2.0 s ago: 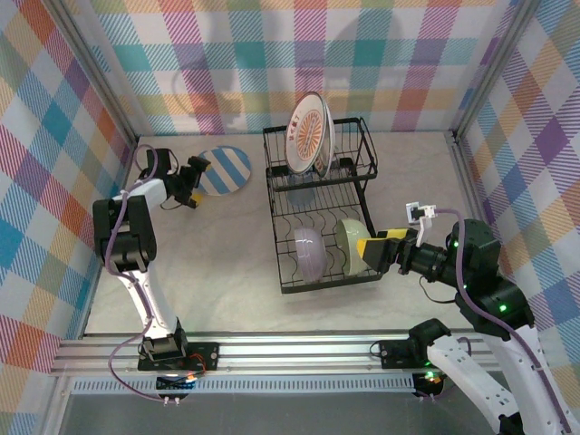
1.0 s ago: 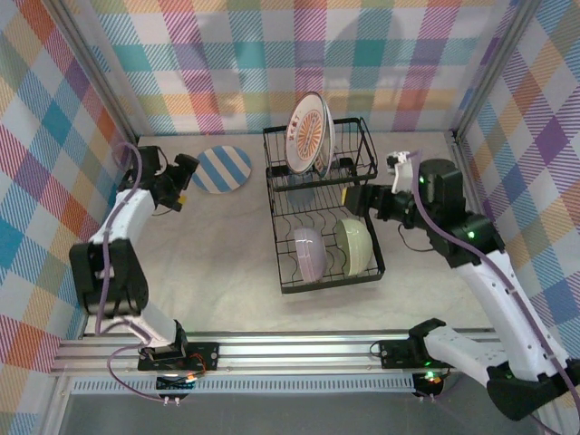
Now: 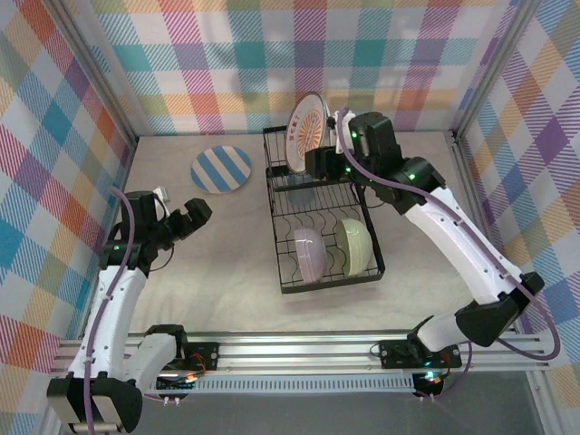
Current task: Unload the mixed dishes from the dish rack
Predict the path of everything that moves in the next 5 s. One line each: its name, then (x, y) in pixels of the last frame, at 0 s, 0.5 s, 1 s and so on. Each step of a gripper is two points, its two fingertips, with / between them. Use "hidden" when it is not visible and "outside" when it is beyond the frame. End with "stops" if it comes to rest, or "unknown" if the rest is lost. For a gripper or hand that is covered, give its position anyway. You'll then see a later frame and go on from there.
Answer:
white plate with teal lettered rim: (324, 137) (324, 137) (323, 137) (320, 137) (320, 137) (320, 137) (320, 136) (324, 131) (336, 122) (347, 112) (344, 147)
white plate with orange sunburst: (305, 132) (305, 132) (302, 134) (292, 139) stops
robot's left gripper: (182, 228)/(206, 209) (183, 229)/(207, 211) (184, 230)/(208, 212) (184, 230)/(208, 212) (184, 230)/(208, 212) (194, 221)/(215, 208) (222, 203)/(226, 202) (223, 201)/(224, 202) (223, 203)/(226, 204) stops
robot's right gripper: (308, 158)/(326, 154) (302, 155)/(320, 152) (297, 156)/(314, 152) (292, 157)/(309, 153) (296, 150)/(319, 143) (312, 137)/(337, 130) (320, 136)/(335, 133) (327, 134)/(333, 133) (341, 122)/(345, 122) (366, 111)/(369, 110) (396, 138)/(399, 138)

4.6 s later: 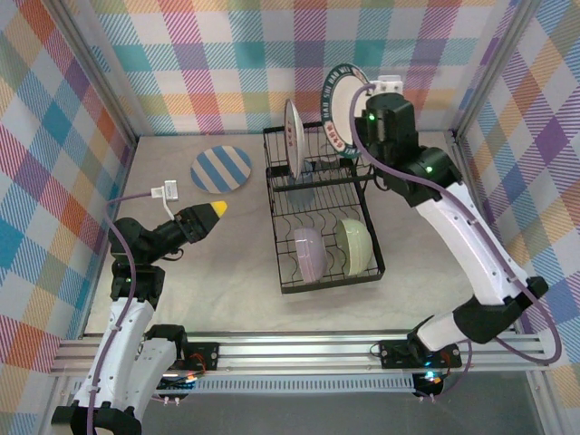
white plate with teal lettered rim: (349, 111) (343, 156) (337, 201) (325, 229) (322, 238) (320, 239) (316, 235) (298, 213) (261, 174) (223, 140) (218, 147)
robot's left gripper: (223, 204)/(226, 204) (225, 207)/(229, 206) (250, 220)/(257, 222) (271, 231)/(283, 233) (281, 234)/(288, 235) (285, 232)/(287, 232) (280, 229)/(281, 229) (269, 216)/(270, 216) (222, 185)/(223, 185) (189, 155)/(190, 154) (185, 165)/(186, 164)
robot's right gripper: (373, 111)/(376, 111) (397, 149)/(400, 149) (380, 199)/(382, 198) (359, 223)/(361, 223) (355, 231)/(357, 231) (352, 233)/(354, 233) (344, 228)/(356, 228) (343, 233)/(363, 227) (337, 241)/(352, 224) (334, 248)/(346, 226) (337, 260)/(347, 234)

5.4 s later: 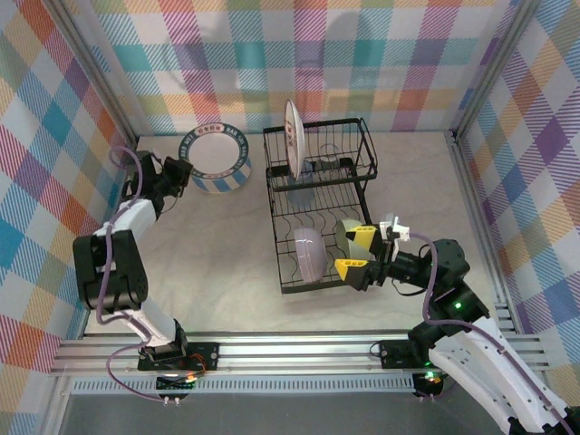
white plate with teal lettered rim: (214, 152) (215, 157) (217, 163) (218, 168) stops
robot's left gripper: (191, 167)/(191, 166) (197, 174)/(197, 173) (198, 179)/(198, 178) (195, 180)/(198, 167) (187, 183)/(198, 159) (171, 187)/(188, 161) (192, 214)/(210, 199) (202, 224)/(221, 218) (201, 229)/(221, 225) (202, 230)/(223, 227) (212, 231)/(229, 230)
robot's right gripper: (336, 261)/(346, 235) (335, 261)/(345, 235) (334, 261)/(344, 235) (334, 261)/(344, 235) (334, 261)/(345, 235) (336, 254)/(349, 230) (340, 232)/(360, 213) (307, 177)/(338, 168) (273, 149)/(301, 141) (282, 136)/(303, 131) (286, 134)/(297, 131)

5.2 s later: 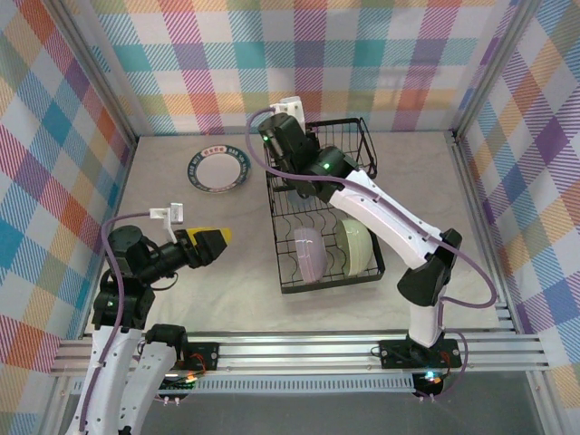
white plate with orange sunburst: hidden hidden (290, 128) (293, 124) (314, 125) (338, 138) (347, 167) (355, 196) (346, 216) (341, 221) (341, 220)
robot's left gripper: (215, 230)/(231, 231) (215, 230)/(231, 231) (215, 230)/(231, 231) (214, 229)/(230, 230) (214, 229)/(230, 229) (221, 224)/(231, 223) (242, 221)/(246, 216) (273, 220)/(283, 220) (286, 224)/(305, 227) (297, 224)/(308, 223) (304, 220)/(305, 220)
robot's right gripper: (289, 132)/(297, 131) (296, 129)/(300, 129) (300, 119)/(302, 118) (308, 114)/(310, 113) (331, 118)/(333, 118) (382, 122)/(385, 122) (393, 159)/(394, 159) (399, 188)/(400, 188) (383, 209)/(384, 210) (378, 213)/(379, 213) (377, 213)/(377, 214)

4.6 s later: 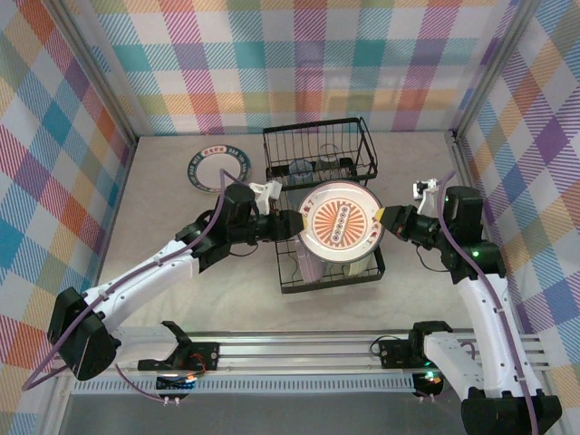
white plate with orange sunburst: (341, 221) (341, 220) (319, 204) (298, 188) (234, 145) (221, 153) (219, 163) stops
robot's left gripper: (298, 224)/(307, 222) (305, 219)/(306, 219) (298, 219)/(298, 218) (258, 194)/(258, 193) (196, 160)/(196, 159) (198, 170)/(198, 169) (199, 179)/(199, 179) (197, 182)/(198, 181) (196, 177)/(197, 174) (192, 180)/(200, 159) (169, 177)/(185, 151)
robot's right gripper: (378, 214)/(378, 215) (377, 213)/(377, 214) (370, 208)/(384, 216) (371, 211)/(387, 216) (370, 219)/(385, 223) (369, 227)/(384, 228) (369, 234)/(383, 235) (368, 236)/(383, 238) (369, 240)/(383, 242) (369, 243)/(383, 245) (371, 239)/(387, 245)

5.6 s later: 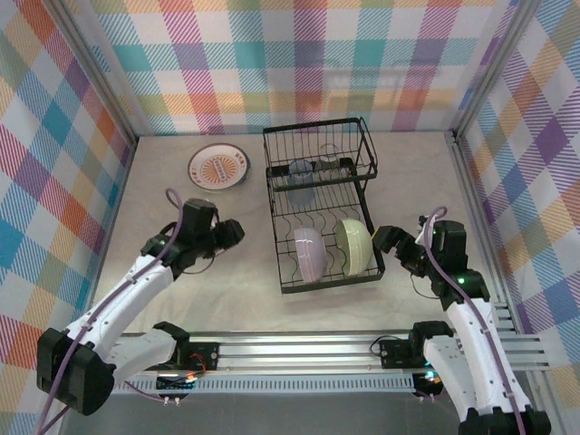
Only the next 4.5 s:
black wire dish rack: (323, 205) (323, 205) (323, 204) (324, 204) (325, 203) (325, 202) (326, 202) (325, 199) (324, 195) (329, 188)
lavender bowl: (310, 254) (310, 254) (311, 253) (312, 253) (313, 253) (313, 252) (314, 251) (314, 249) (314, 244) (314, 235)
pale green bowl: (353, 247) (353, 247) (353, 246) (354, 245) (355, 245) (356, 244) (358, 243) (357, 240) (356, 236) (357, 230)
translucent blue cup: (301, 183) (301, 183) (301, 183) (302, 182) (302, 182) (303, 181) (303, 181) (302, 178) (302, 175) (308, 168)
clear glass cup: (329, 160) (329, 160) (329, 159) (330, 158) (330, 158) (331, 157) (331, 156) (330, 154) (329, 151) (336, 147)
robot's left gripper: (227, 239)/(240, 231) (259, 268)/(261, 267) (273, 269)/(274, 269) (274, 269)/(276, 269) (276, 269)/(277, 268) (277, 268)/(279, 267) (278, 267)/(279, 267) (277, 264)/(278, 263) (276, 262)/(277, 261) (276, 252)/(278, 251)
robot's right gripper: (376, 235)/(396, 250) (372, 237)/(392, 255) (367, 234)/(384, 253) (372, 234)/(388, 253) (381, 231)/(390, 254) (385, 245)/(388, 255) (385, 248)/(387, 255) (382, 243)/(384, 249) (381, 240)/(384, 246) (381, 235)/(384, 241)

